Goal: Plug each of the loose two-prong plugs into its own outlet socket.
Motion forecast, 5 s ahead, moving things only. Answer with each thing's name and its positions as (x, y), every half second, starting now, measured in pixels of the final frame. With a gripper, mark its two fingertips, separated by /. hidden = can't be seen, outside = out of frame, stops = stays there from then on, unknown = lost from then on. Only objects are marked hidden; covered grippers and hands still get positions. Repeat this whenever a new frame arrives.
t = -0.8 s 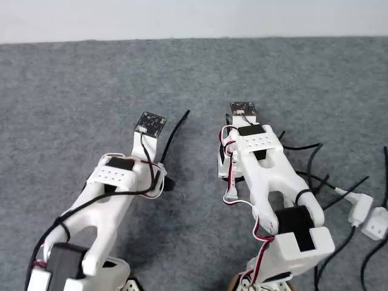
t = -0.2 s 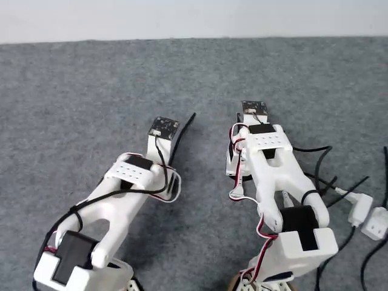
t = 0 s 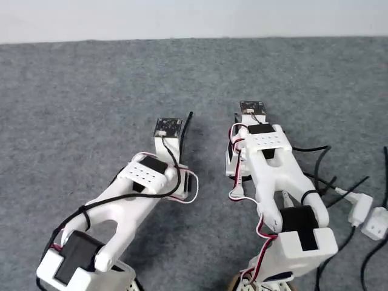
white two-prong plug with black cord: (238, 169) (238, 167) (240, 161) (211, 172) (196, 188) (195, 198) (193, 191) (191, 187) (189, 183) (188, 174) (185, 165)
left gripper: (170, 186)/(188, 186) (168, 183)/(192, 185) (133, 181)/(158, 183) (124, 179)/(147, 190) (125, 182)/(147, 194) (129, 196)/(145, 213) (127, 194)/(149, 205) (129, 197)/(152, 207) (116, 197)/(137, 205) (90, 187)/(114, 186) (90, 187)/(114, 186)
right gripper: (232, 170)/(243, 170) (233, 169)/(244, 168) (235, 164)/(246, 163) (207, 179)/(218, 173) (195, 195)/(203, 187) (194, 204)/(202, 195) (190, 197)/(200, 190) (187, 192)/(197, 187) (184, 187)/(195, 183) (182, 178)/(193, 175) (179, 170)/(190, 167)

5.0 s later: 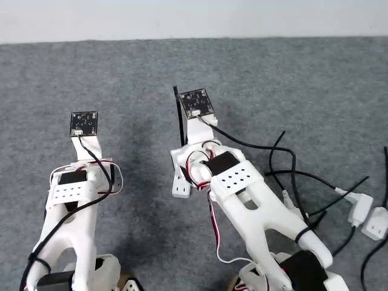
white outlet socket with black cord: (182, 181) (182, 181) (183, 182) (183, 182) (183, 182) (181, 183) (179, 183) (227, 186) (276, 189) (315, 192) (315, 192)
white two-prong plug with black cord: (185, 165) (184, 162) (186, 166) (187, 176) (184, 173) (176, 172) (173, 170) (218, 175) (263, 179) (300, 183) (300, 184)
left gripper: (90, 187)/(114, 186) (90, 187)/(114, 186) (90, 187)/(114, 186) (90, 187)/(114, 186) (90, 187)/(114, 186) (87, 187)/(111, 185) (78, 185)/(101, 180) (84, 179)/(104, 175) (89, 173)/(106, 169) (94, 171)/(108, 168) (95, 185)/(108, 182)
right gripper: (179, 170)/(190, 167) (179, 167)/(190, 164) (181, 171)/(192, 167) (182, 181)/(193, 176) (179, 178)/(189, 173) (172, 176)/(182, 172) (169, 175)/(179, 170) (221, 177)/(233, 178) (272, 179)/(286, 185) (310, 183)/(325, 192) (292, 195)/(305, 200)

